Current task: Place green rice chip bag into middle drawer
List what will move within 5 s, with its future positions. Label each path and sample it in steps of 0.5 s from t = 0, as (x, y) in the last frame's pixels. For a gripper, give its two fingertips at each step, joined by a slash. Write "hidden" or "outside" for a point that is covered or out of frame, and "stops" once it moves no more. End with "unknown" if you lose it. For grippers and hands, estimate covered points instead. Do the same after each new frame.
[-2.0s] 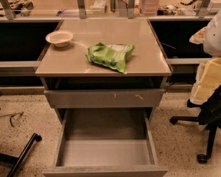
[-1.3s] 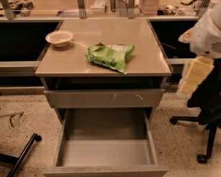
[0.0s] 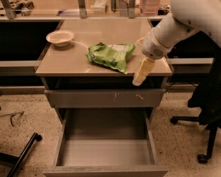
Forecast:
green rice chip bag: (110, 56) (110, 56) (110, 56) (110, 56) (110, 57) (110, 57) (109, 57) (112, 55) (113, 58) (112, 71) (112, 76)
robot gripper: (136, 83)/(137, 42) (128, 82)/(128, 45) (121, 78)/(121, 43) (117, 74)/(116, 42) (115, 74)/(114, 44) (113, 75)/(112, 46) (113, 74)/(112, 50) (115, 69)/(115, 57) (115, 72)/(115, 60) (114, 84)/(114, 72) (113, 88)/(113, 77)

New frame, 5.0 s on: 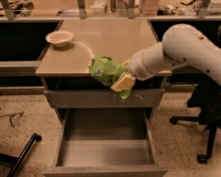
green rice chip bag: (112, 76) (110, 99) (109, 114) (106, 116) (104, 116) (104, 116) (103, 118) (103, 130) (103, 137) (103, 141) (104, 142)
robot gripper: (113, 88)/(113, 77) (111, 110)/(111, 100) (109, 126)/(110, 116) (105, 127)/(106, 117) (103, 127)/(104, 117) (102, 126)/(104, 117) (102, 127)/(103, 119) (101, 138)/(103, 130) (101, 144)/(103, 136) (102, 149)/(104, 141) (102, 150)/(104, 142)

